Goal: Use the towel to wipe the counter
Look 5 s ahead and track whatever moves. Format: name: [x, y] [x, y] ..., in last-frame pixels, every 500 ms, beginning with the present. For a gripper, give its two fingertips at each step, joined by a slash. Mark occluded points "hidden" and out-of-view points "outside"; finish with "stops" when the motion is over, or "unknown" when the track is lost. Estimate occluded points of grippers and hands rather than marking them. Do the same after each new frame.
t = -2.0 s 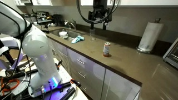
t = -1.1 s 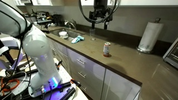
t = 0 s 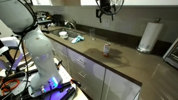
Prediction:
gripper: [112, 21]/[102, 23] [111, 21]/[101, 23] [101, 23]/[92, 24] [97, 21]/[89, 23] [96, 22]/[89, 24] [90, 25]/[83, 26] [98, 24]/[91, 26] stops

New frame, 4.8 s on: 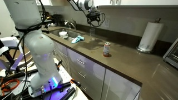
gripper: [98, 25]/[91, 26] [98, 25]/[91, 26] [98, 25]/[91, 26] [98, 25]/[91, 26] [98, 25]/[91, 26] [97, 25]/[90, 27] [90, 29]/[83, 29] [85, 30]/[78, 30] [86, 31]/[79, 31] [86, 31]/[80, 31] [84, 32]/[78, 32]

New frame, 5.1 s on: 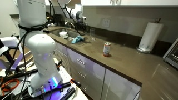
light blue towel: [78, 39] [78, 39] [78, 39] [78, 39] [77, 40] [75, 40] [72, 40] [71, 40] [72, 41] [74, 43] [74, 43]
gripper: [84, 33]/[78, 32] [83, 35]/[77, 35] [83, 37]/[77, 36] [81, 37]/[76, 36] [81, 37]/[76, 36] [78, 39]/[75, 38] [75, 39]/[74, 39] [75, 40]/[75, 40] [77, 41]/[76, 41] [79, 42]/[78, 42] [79, 43]/[78, 42]

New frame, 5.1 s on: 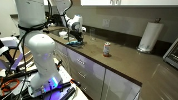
light blue towel: [74, 43] [74, 44] [73, 46] [74, 47] [76, 46] [77, 46] [77, 46] [77, 47] [77, 49] [79, 50] [80, 51]
gripper: [79, 43]/[78, 42] [79, 43]/[78, 43] [78, 45]/[77, 45] [79, 45]/[79, 45] [81, 45]/[81, 45] [82, 45]/[81, 45] [82, 45]/[82, 45] [82, 47]/[82, 46] [82, 48]/[82, 48] [84, 50]/[84, 50] [85, 51]/[85, 50]

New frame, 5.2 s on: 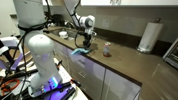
light blue towel: [80, 51] [83, 52] [87, 52] [89, 50] [92, 48] [94, 46] [92, 45] [89, 44] [86, 44] [85, 44] [84, 44]
gripper: [85, 51]/[85, 50] [88, 51]/[88, 51] [92, 51]/[91, 51] [95, 49]/[95, 49] [97, 47]/[96, 47] [98, 45]/[97, 45] [93, 44]/[93, 44] [91, 43]/[90, 43] [88, 43]/[88, 43] [88, 43]/[88, 43] [86, 43]/[86, 43]

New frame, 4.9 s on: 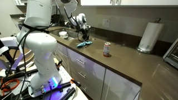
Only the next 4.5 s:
light blue towel: [84, 44] [83, 43] [83, 42] [82, 42] [82, 42] [82, 42] [81, 40] [79, 40] stops
gripper: [87, 43]/[86, 43] [85, 42]/[84, 42] [84, 41]/[84, 41] [84, 40]/[84, 41] [84, 41]/[84, 41] [84, 41]/[84, 41] [82, 38]/[82, 39] [80, 37]/[79, 37] stops

